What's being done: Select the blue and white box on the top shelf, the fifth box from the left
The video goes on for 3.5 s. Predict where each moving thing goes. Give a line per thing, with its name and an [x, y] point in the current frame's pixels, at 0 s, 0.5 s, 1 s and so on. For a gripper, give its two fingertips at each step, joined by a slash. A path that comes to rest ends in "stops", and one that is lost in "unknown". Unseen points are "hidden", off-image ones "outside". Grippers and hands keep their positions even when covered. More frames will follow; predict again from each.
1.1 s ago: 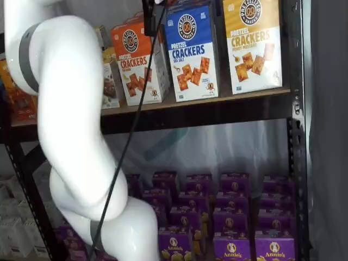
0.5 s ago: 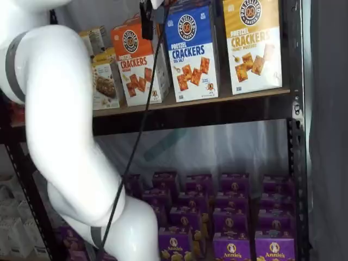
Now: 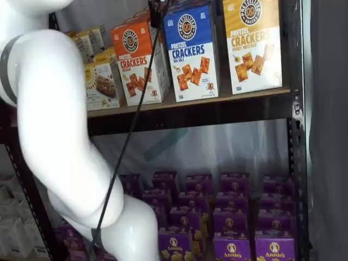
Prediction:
blue and white pretzel crackers box: [191, 52] [191, 52] [191, 52] [191, 52] [190, 53] [189, 53] [184, 55] [179, 56]
black robot gripper: [154, 27]/[158, 24] [168, 23]/[171, 21] [173, 29]/[176, 25] [177, 33]/[179, 29] [176, 37]/[179, 32] [175, 37]/[178, 33] [170, 37]/[173, 33] [165, 37]/[168, 33]

